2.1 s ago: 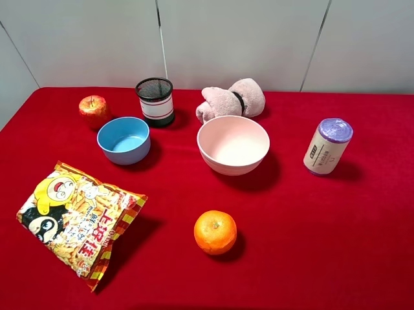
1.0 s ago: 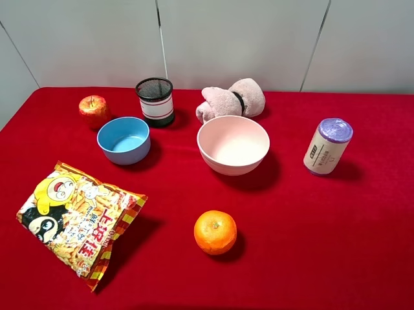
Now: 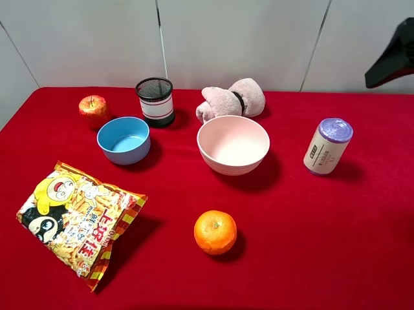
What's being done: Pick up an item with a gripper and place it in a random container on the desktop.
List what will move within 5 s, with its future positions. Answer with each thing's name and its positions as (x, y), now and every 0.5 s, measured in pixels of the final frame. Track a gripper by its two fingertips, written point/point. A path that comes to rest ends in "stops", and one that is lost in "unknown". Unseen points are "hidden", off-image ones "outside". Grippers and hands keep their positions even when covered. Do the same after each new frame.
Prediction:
purple trash bag roll with white label: (328, 147) (328, 147) (328, 147) (328, 147) (328, 147) (328, 147) (328, 147) (327, 147) (333, 140) (338, 130) (338, 119)
black robot gripper: (368, 86)/(413, 94) (341, 98)/(396, 103) (321, 114)/(369, 120) (312, 126)/(359, 131) (306, 138)/(351, 144) (304, 150)/(344, 154) (307, 153)/(340, 157) (309, 154)/(339, 157) (315, 148)/(344, 152) (319, 138)/(349, 142) (318, 126)/(351, 130)

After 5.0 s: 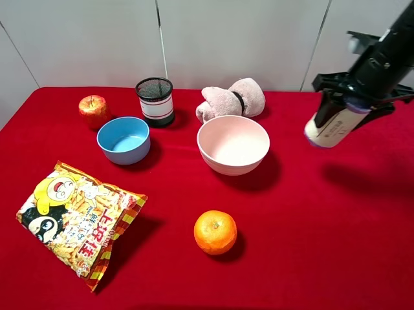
purple trash bag roll with white label: (338, 119) (302, 115) (279, 93) (268, 104) (257, 115) (246, 125) (242, 133) (238, 137) stops
black robot gripper: (318, 126)/(351, 130) (282, 126)/(317, 125) (258, 106)/(294, 101) (249, 116)/(283, 111) (241, 126)/(272, 121) (232, 136)/(261, 130) (227, 140)/(263, 132) (224, 141)/(266, 131) (228, 128)/(272, 118) (235, 100)/(283, 91) (247, 80)/(300, 72)

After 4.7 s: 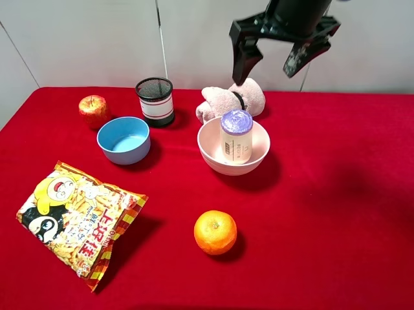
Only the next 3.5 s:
black robot gripper: (238, 84)/(289, 76) (254, 77)/(309, 69) (278, 87)/(334, 78) (326, 131)/(363, 124) (373, 174)/(391, 170) (411, 209)/(413, 207) outside outside

